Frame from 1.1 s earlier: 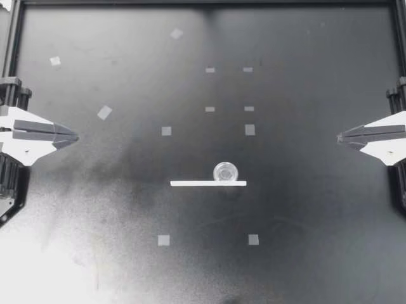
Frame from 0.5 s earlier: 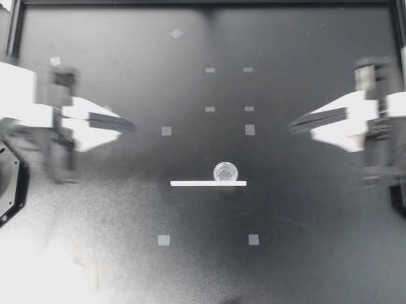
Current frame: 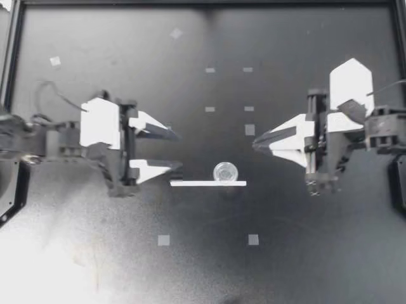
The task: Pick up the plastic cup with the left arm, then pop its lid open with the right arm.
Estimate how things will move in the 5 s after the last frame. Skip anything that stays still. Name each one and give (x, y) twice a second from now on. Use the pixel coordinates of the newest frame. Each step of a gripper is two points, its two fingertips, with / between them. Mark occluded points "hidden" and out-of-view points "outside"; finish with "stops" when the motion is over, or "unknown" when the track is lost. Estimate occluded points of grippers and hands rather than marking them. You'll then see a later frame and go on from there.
clear plastic cup: (225, 173) (225, 173) (225, 173) (225, 173) (224, 174) (223, 175) (223, 173) (222, 166) (224, 149) (224, 143) (224, 145)
clear plastic lid: (225, 173) (225, 173) (225, 173) (225, 173) (225, 173) (228, 174) (229, 172) (227, 166) (229, 148) hidden hidden
robot's left gripper: (170, 129)/(172, 165) (187, 150)/(188, 179) (200, 156)/(200, 185) (209, 158)/(210, 187) (216, 159)/(217, 187) (217, 159)/(218, 187) (222, 163)/(222, 182) (217, 153)/(217, 168) (220, 132)/(220, 149) stops
robot's right gripper: (264, 140)/(264, 140) (238, 161)/(238, 161) (233, 167)/(233, 167) (235, 170)/(235, 170) (235, 166)/(235, 166) (240, 167)/(240, 167) (238, 166)/(238, 166) (265, 153)/(266, 150) (250, 151)/(245, 151) (251, 133)/(238, 131) (317, 128)/(288, 111)

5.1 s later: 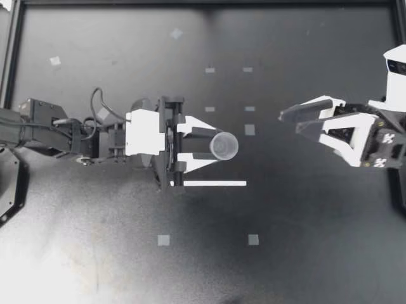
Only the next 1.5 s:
robot's right gripper: (313, 129)/(287, 111) (295, 152)/(288, 106) (288, 159)/(285, 111) (289, 160)/(286, 111)

